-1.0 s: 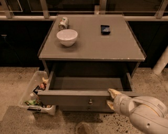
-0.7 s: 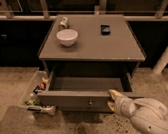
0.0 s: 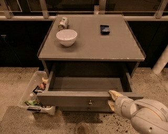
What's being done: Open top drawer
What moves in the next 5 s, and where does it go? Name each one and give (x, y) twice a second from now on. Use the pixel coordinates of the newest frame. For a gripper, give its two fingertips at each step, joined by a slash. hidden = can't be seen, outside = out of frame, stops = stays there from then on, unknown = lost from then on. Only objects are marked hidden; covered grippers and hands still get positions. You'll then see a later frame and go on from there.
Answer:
gray wooden drawer: (90, 84) (90, 86) (90, 87) (90, 87) (90, 87) (90, 88) (90, 88) (90, 88) (90, 89) stops
robot gripper: (109, 91)/(108, 101) (109, 94)/(108, 103) (109, 94)/(108, 103) (109, 95)/(107, 104) (108, 95)/(107, 104) (108, 96)/(107, 105) (108, 96)/(107, 105) (107, 97)/(107, 106) (107, 98)/(107, 106) (107, 98)/(107, 107) (107, 99)/(107, 108)

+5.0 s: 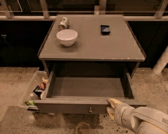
gray wooden drawer: (90, 90) (90, 90) (90, 91) (90, 92) (90, 92) stops
robot gripper: (107, 99)/(107, 108) (108, 100)/(107, 109) (108, 101)/(107, 110) (109, 102)/(108, 110) (109, 103)/(108, 111) (111, 104)/(110, 111) (111, 104)/(110, 111) (112, 107)/(111, 114) (115, 116)/(114, 121) (117, 122)/(117, 127) (120, 126)/(119, 133)

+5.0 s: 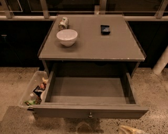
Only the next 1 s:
robot gripper: (120, 126)/(119, 133) (122, 122)/(123, 131) (129, 109)/(131, 125)

